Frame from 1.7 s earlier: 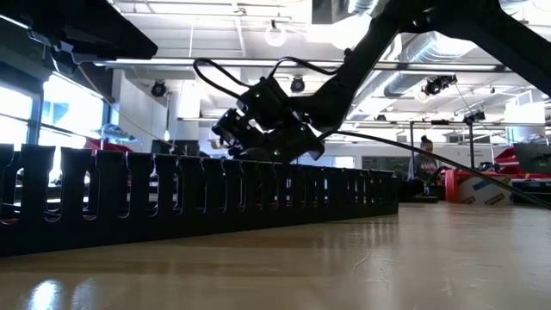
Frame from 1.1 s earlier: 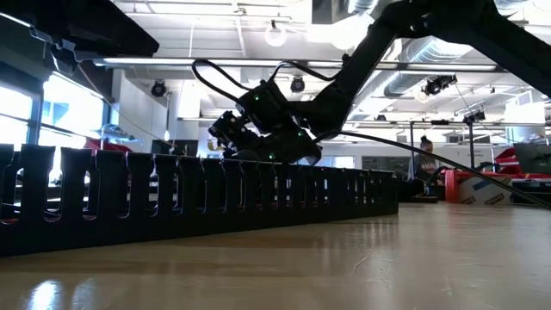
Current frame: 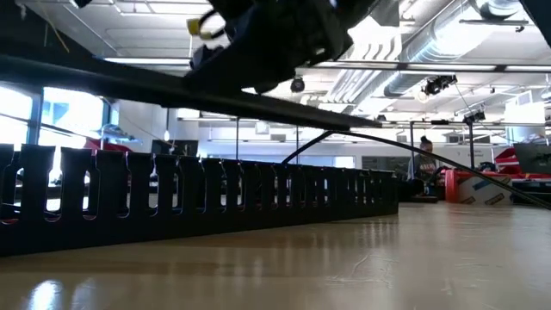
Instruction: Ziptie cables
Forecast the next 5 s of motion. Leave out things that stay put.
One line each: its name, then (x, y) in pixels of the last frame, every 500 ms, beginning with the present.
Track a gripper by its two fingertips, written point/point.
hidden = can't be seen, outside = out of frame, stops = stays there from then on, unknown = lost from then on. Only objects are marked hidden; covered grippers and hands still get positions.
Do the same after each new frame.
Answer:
long black duct cover: (172, 91) (174, 105) (176, 118) (179, 120) (181, 121) (181, 126) (181, 131) (182, 131) (179, 116) (182, 123) (181, 104)
black zip tie: (413, 149) (413, 149) (413, 149) (414, 148) (414, 147) (414, 147) (414, 146) (416, 145) (419, 141) stops
robot's right gripper: (187, 89)/(166, 101) (162, 70)/(144, 90) (144, 112)/(129, 127) (155, 137)/(138, 149) (170, 116)/(151, 131) (167, 126)/(146, 138) (170, 124)/(149, 137) (183, 133)/(159, 145) (168, 116)/(146, 131) (178, 122)/(155, 137) (199, 77)/(168, 100)

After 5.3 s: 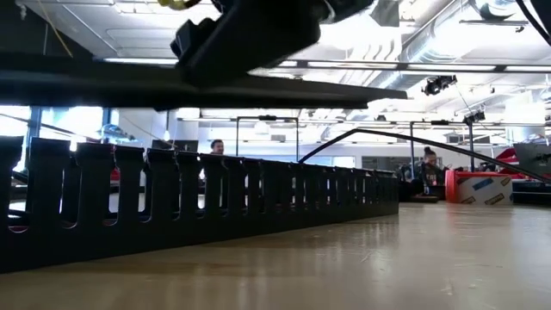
black slotted cable duct: (182, 198) (182, 198) (183, 198) (183, 198) (183, 198) (182, 198) (182, 194) (181, 184) (182, 182) (185, 193) (186, 197)
long black duct cover: (179, 88) (179, 82) (179, 87) (179, 97) (179, 110) (179, 109) (178, 97) (176, 83) (178, 76) (186, 81) (189, 90)
black zip tie: (420, 140) (420, 140) (420, 140) (420, 140) (420, 140) (420, 140) (419, 137) (415, 127) (415, 126) (418, 139) (419, 144)
multicoloured cable bundle: (170, 217) (170, 217) (170, 217) (170, 217) (170, 217) (170, 217) (170, 212) (169, 200) (170, 198) (172, 210) (173, 214)
robot's right gripper: (194, 87)/(164, 106) (185, 78)/(156, 98) (182, 107)/(154, 123) (161, 87)/(137, 106) (172, 113)/(149, 128) (176, 84)/(152, 103) (191, 101)/(164, 118) (194, 102)/(165, 119) (182, 65)/(158, 91) (179, 82)/(163, 87) (145, 52)/(138, 68)

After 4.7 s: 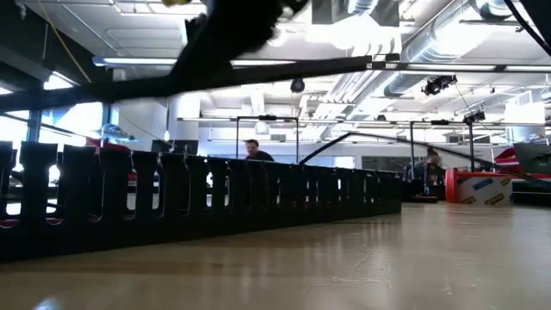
black slotted cable duct: (186, 197) (186, 197) (186, 197) (185, 198) (187, 197) (188, 196) (188, 196) (188, 196) (188, 196) (180, 196) (172, 196)
long black duct cover: (189, 83) (189, 95) (188, 107) (188, 111) (188, 121) (186, 109) (186, 111) (188, 116) (188, 136) (182, 144) (175, 153)
black zip tie: (419, 144) (419, 145) (419, 145) (419, 145) (418, 146) (418, 146) (418, 146) (418, 146) (418, 146) (416, 175) (414, 204)
multicoloured cable bundle: (173, 214) (173, 214) (173, 214) (172, 215) (174, 214) (175, 214) (175, 214) (175, 214) (175, 214) (168, 214) (162, 214)
robot's left gripper: outside outside outside outside outside outside outside (43, 68)/(43, 68) (43, 132)/(43, 132) (35, 151)/(35, 151) (15, 154)/(15, 154)
robot's right gripper: (182, 86)/(169, 96) (162, 88)/(150, 106) (184, 86)/(165, 110) (182, 105)/(160, 122) (191, 121)/(169, 134) (178, 110)/(159, 123) (182, 114)/(164, 126) (182, 114)/(164, 126) (189, 130)/(170, 139) (189, 160)/(169, 163) (184, 170)/(161, 171)

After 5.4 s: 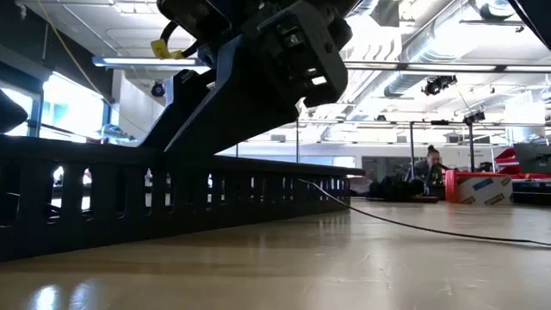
black slotted cable duct: (165, 195) (163, 195) (161, 194) (159, 194) (160, 198) (162, 198) (157, 190) (152, 182) (144, 196) (140, 205) (138, 211)
long black duct cover: (170, 159) (170, 158) (169, 157) (168, 156) (165, 156) (165, 156) (160, 142) (154, 128) (148, 130) (147, 128) (148, 122)
black zip tie: (413, 227) (415, 229) (417, 230) (419, 232) (424, 220) (426, 220) (426, 207) (426, 195) (433, 204) (419, 209) (400, 211)
multicoloured cable bundle: (157, 214) (155, 214) (153, 214) (152, 214) (153, 218) (153, 218) hidden hidden hidden hidden (112, 248)
robot's left gripper: (5, 161)/(5, 161) outside outside (114, 113)/(114, 113) (115, 160)/(115, 160) (129, 174)/(129, 174) (154, 204)/(154, 204) (176, 204)/(176, 204) (192, 203)/(192, 203) (193, 203)/(193, 203) (198, 196)/(198, 196)
robot's right gripper: (171, 171)/(144, 168) (221, 104)/(187, 105) (280, 134)/(247, 130) (307, 175)/(276, 169) (309, 149)/(275, 144) (339, 182)/(291, 174) (331, 198)/(298, 188) (324, 176)/(290, 165) (318, 173)/(290, 165) (331, 182)/(289, 171) (315, 181)/(279, 167)

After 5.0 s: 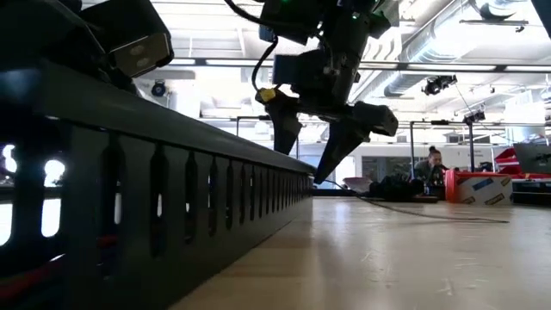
black slotted cable duct: (138, 211) (138, 207) (124, 210) (210, 202) (322, 192) (387, 188) (383, 193) (383, 193) (383, 193) (386, 193) (399, 192)
long black duct cover: (148, 122) (150, 116) (137, 113) (222, 128) (332, 147) (395, 163) (392, 169) (392, 169) (392, 169) (395, 169) (408, 169)
black zip tie: (400, 211) (393, 209) (388, 202) hidden hidden hidden hidden hidden hidden hidden hidden
multicoloured cable bundle: (112, 248) (115, 251) (102, 256) (185, 237) (293, 213) (352, 202) (344, 208) (343, 208) (343, 208) (346, 208) (359, 208)
robot's left gripper: (198, 196)/(198, 196) (202, 180)/(202, 180) (213, 193)/(213, 193) (249, 190)/(249, 190) (258, 180)/(258, 180) (270, 158)/(270, 158) (264, 131)/(264, 131) (175, 92)/(176, 91) (182, 161)/(197, 136) (197, 189)/(215, 160) (234, 181)/(244, 164)
robot's right gripper: (315, 181)/(279, 167) (332, 167)/(312, 155) (318, 188)/(317, 178) (289, 169)/(292, 166) (276, 176)/(279, 173) (273, 179)/(275, 176) (275, 179)/(275, 174) (341, 109)/(337, 105) (412, 84)/(397, 86) (425, 66)/(409, 72) (426, 63)/(409, 70)

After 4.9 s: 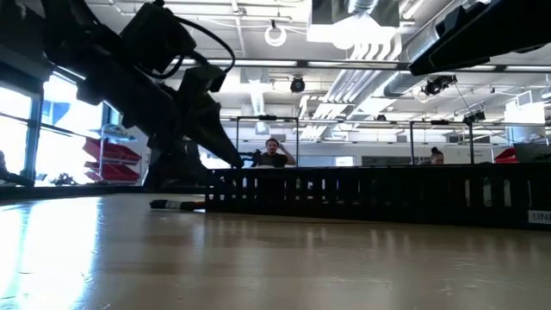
black slotted cable duct: (398, 193) (406, 190) (409, 174) (409, 175) (408, 175) (406, 174) (403, 170) (401, 171) (392, 149) (385, 146) (381, 172)
long black duct cover: (406, 170) (416, 164) (416, 142) (416, 143) (415, 143) (413, 140) (406, 135) (406, 125) (407, 108) (407, 103) (403, 128)
black zip tie: hidden hidden hidden hidden hidden hidden (381, 133) (378, 131) (385, 116) (376, 108) (362, 142)
multicoloured cable bundle: (357, 208) (366, 208) (372, 189) (370, 191) (368, 191) (366, 189) (358, 183) (356, 184) (349, 158) (340, 152) (340, 185)
robot's left gripper: (228, 188)/(241, 167) (246, 165)/(249, 158) (261, 131)/(261, 131) (259, 133)/(259, 133) (258, 132)/(258, 132) (256, 126)/(256, 126) (255, 91)/(255, 91) (256, 85)/(256, 85) (267, 66)/(267, 66) (271, 34)/(271, 34) (270, 76)/(270, 76)
robot's right gripper: (426, 64)/(409, 70) (423, 56)/(407, 65) (456, 80)/(419, 90) (468, 128)/(424, 118) (485, 176)/(430, 155) (474, 204)/(437, 181) (464, 204)/(441, 192) (459, 205)/(434, 193) (431, 168)/(402, 151) (409, 164)/(386, 146) (389, 119)/(370, 109)

